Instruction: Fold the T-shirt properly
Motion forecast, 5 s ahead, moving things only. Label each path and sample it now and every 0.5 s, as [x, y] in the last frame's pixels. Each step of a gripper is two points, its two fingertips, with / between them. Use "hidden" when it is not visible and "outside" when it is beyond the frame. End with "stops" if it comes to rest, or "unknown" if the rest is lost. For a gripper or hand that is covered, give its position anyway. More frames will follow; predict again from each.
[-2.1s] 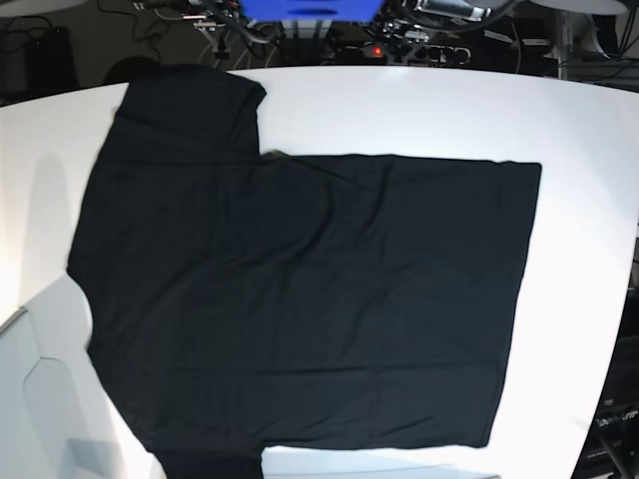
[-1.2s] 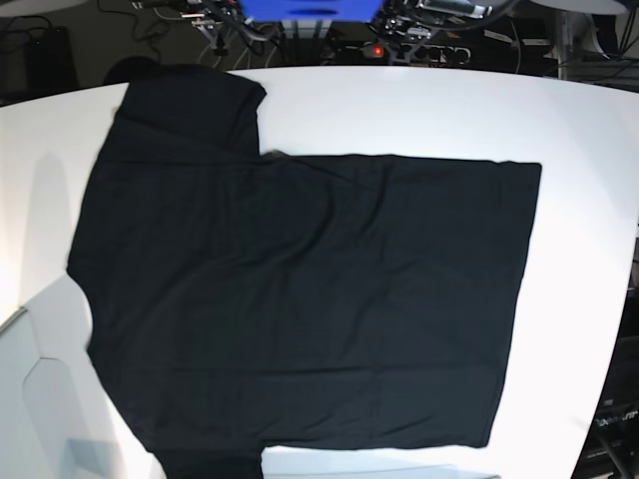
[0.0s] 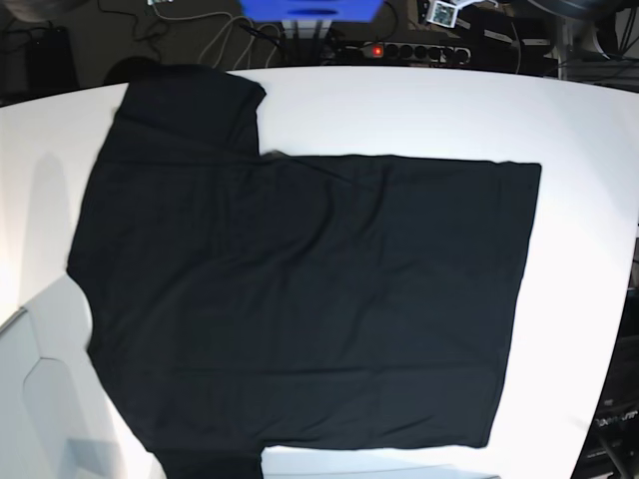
robot's left gripper: [423, 15]/[422, 15] [437, 63]/[436, 63] [466, 93]/[435, 86] [548, 136]/[520, 138] [563, 152]/[541, 163] [554, 167]/[531, 180] [545, 166]/[528, 175] [530, 172]/[524, 175] stops
robot's right gripper: outside [139, 57]/[137, 57] [159, 75]/[157, 76] [168, 83]/[150, 87] [173, 91]/[145, 96] [173, 90]/[145, 95] [173, 89]/[145, 95] [161, 93]/[133, 98] [136, 123]/[103, 126] [131, 118]/[101, 118] [137, 122]/[125, 123]

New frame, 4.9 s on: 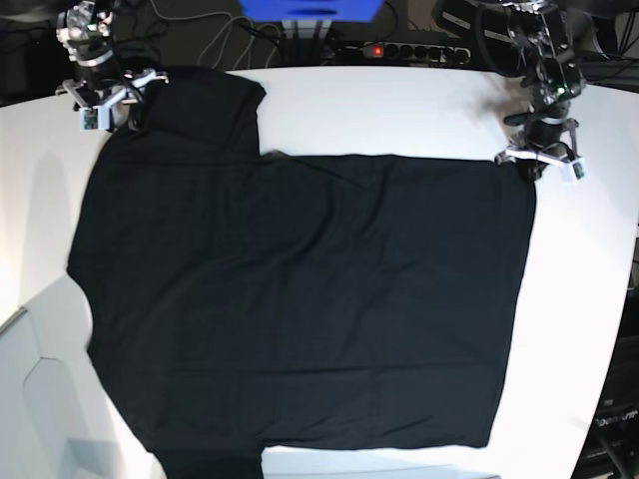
black T-shirt: [290, 282] [291, 277] [293, 292] [299, 320] [300, 339] stops
robot's left gripper: [526, 172]/[525, 173] [536, 166]/[535, 166] [557, 184]/[556, 185] [563, 235]/[562, 235] [554, 281]/[553, 281] [547, 287]/[546, 287] [546, 296]/[545, 297] [547, 307]/[546, 307] [541, 333]/[540, 334] [535, 324]/[534, 325] [555, 311]/[530, 326]
robot's right gripper: [142, 121]/[120, 124] [115, 130]/[113, 130] [103, 171]/[101, 171] [95, 263]/[93, 263] [102, 316]/[101, 316] [120, 333]/[118, 333] [135, 343]/[134, 343] [137, 343]/[135, 343] [137, 343]/[135, 343] [136, 344]/[134, 344] [134, 358]/[108, 361]

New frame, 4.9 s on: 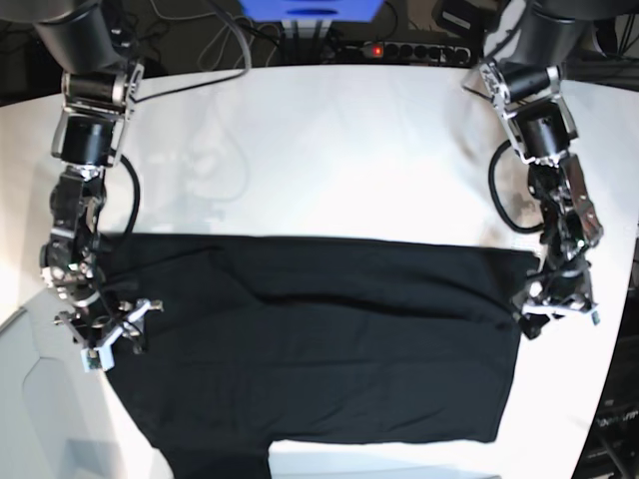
black T-shirt: [301, 342] [301, 342] [301, 342] [301, 342] [301, 342] [298, 340] [298, 318] [300, 322] [300, 358] [308, 341] [315, 334]
robot's left gripper: [553, 319]/[530, 335] [538, 269]/[514, 284] [540, 260]/[516, 274] [533, 259]/[524, 265] [528, 260]/[527, 261] [527, 250]/[525, 251] [525, 211]/[523, 212] [544, 254]/[543, 255] [567, 308]/[566, 309] [562, 257]/[560, 258] [572, 253]/[570, 254]
robot's right gripper: [144, 348]/[119, 351] [135, 332]/[109, 336] [116, 302]/[89, 305] [106, 252]/[83, 250] [97, 250]/[74, 247] [86, 244]/[83, 244] [81, 229]/[77, 230] [67, 285]/[63, 285] [73, 362]/[69, 363] [63, 330]/[59, 331] [71, 326]/[66, 327]

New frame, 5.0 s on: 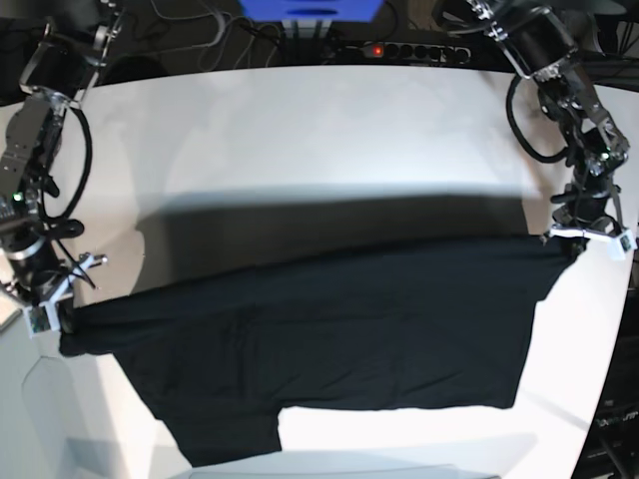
black T-shirt: [315, 334] [299, 302] [294, 263] [298, 237] [298, 228] stops
robot's left gripper: [572, 253]/[570, 254] [559, 218]/[557, 219] [538, 156]/[536, 157] [559, 134]/[557, 135] [546, 117]/[544, 118] [547, 116]/[545, 117] [587, 130]/[568, 136] [603, 152]/[569, 165] [618, 243]/[588, 262] [581, 305]/[551, 320] [542, 306]/[514, 319]
robot's right gripper: [71, 326]/[66, 327] [53, 243]/[50, 244] [63, 177]/[59, 177] [70, 148]/[67, 149] [71, 139]/[67, 140] [78, 131]/[61, 135] [63, 178]/[44, 181] [89, 267]/[61, 272] [120, 336]/[96, 336] [132, 348]/[112, 344] [142, 333]/[121, 330]

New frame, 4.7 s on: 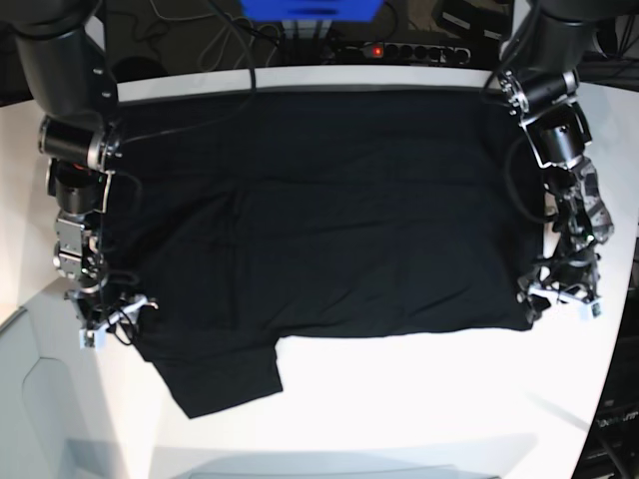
black T-shirt: [297, 225] [297, 225] [297, 225] [297, 223] [299, 214] [298, 201] stops
robot's left gripper: [561, 303]/[532, 317] [545, 297]/[517, 310] [532, 300]/[503, 308] [519, 302]/[518, 302] [536, 303]/[535, 304] [532, 245]/[531, 245] [562, 230]/[536, 242] [554, 247]/[531, 262] [536, 262]/[513, 272] [522, 257]/[521, 257] [547, 275]/[546, 275]
robot's right gripper: [139, 334]/[117, 332] [141, 330]/[125, 328] [141, 330]/[135, 329] [138, 329]/[136, 328] [117, 331]/[114, 331] [114, 282]/[111, 282] [108, 289]/[87, 291] [112, 292]/[92, 294] [112, 296]/[91, 298] [111, 301]/[90, 303] [113, 331]/[87, 331]

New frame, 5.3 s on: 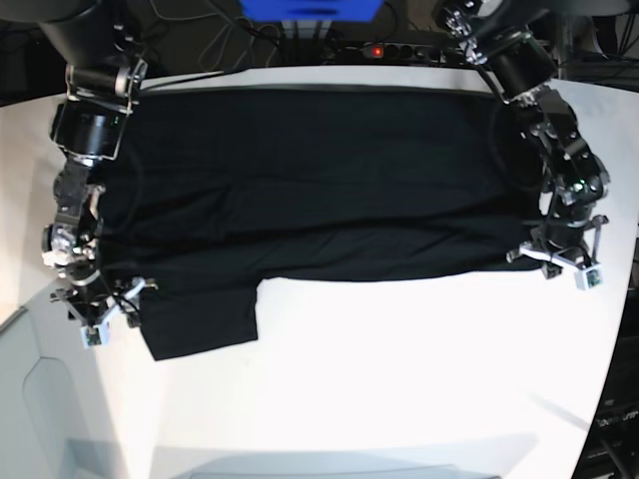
black T-shirt: [298, 197] [298, 197] [298, 197] [299, 202] [301, 188] [302, 174] [302, 167] [301, 163] stops
robot's left gripper: [549, 273]/[548, 273] [549, 272]/[547, 272] [548, 272]/[547, 272] [556, 278]/[554, 278] [570, 251]/[569, 251] [575, 214]/[574, 215] [562, 189]/[561, 189] [560, 189]/[559, 189] [550, 177]/[549, 178] [552, 173]/[546, 176] [559, 162]/[531, 176]
robot's right gripper: [136, 324]/[110, 327] [137, 302]/[110, 305] [140, 293]/[131, 295] [114, 343]/[112, 344] [111, 293]/[109, 294] [117, 225]/[116, 225] [120, 201]/[118, 201] [102, 192]/[100, 192] [110, 184]/[108, 184] [103, 198]/[74, 208] [122, 237]/[94, 246]

